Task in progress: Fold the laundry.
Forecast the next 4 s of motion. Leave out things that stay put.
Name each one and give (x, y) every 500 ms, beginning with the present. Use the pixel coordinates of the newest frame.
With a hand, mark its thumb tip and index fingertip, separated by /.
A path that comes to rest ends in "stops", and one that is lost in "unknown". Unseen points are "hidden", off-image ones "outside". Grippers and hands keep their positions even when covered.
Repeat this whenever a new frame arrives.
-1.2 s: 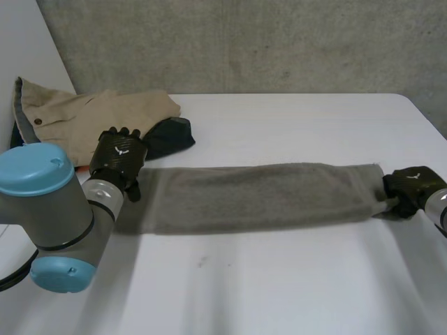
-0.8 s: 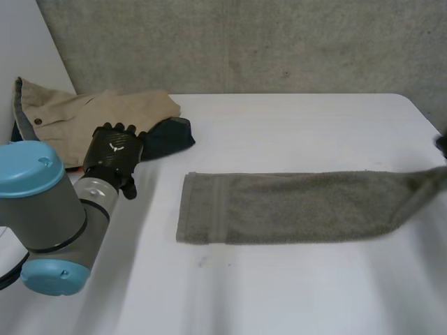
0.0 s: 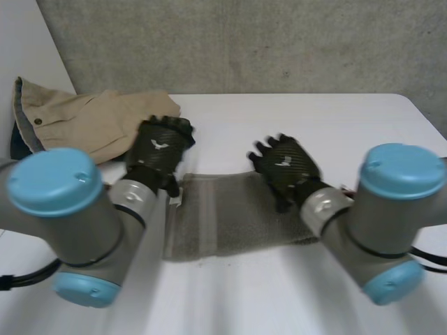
gray towel: (244, 215) (239, 218) (237, 220) (235, 220) (233, 220) (234, 221) (232, 219) (289, 189) (378, 145)
left robot hand: (174, 194)/(190, 128) (163, 185)/(176, 116) (185, 191)/(199, 119) (214, 223)/(233, 157) (194, 232)/(216, 171) (198, 198)/(228, 132) (206, 186)/(243, 116) stops
right robot hand: (281, 209)/(250, 155) (239, 223)/(216, 187) (245, 222)/(228, 182) (277, 221)/(260, 163) (264, 234)/(245, 178) (276, 241)/(261, 182) (269, 254)/(259, 206) (312, 203)/(310, 174) (393, 154)/(398, 127)

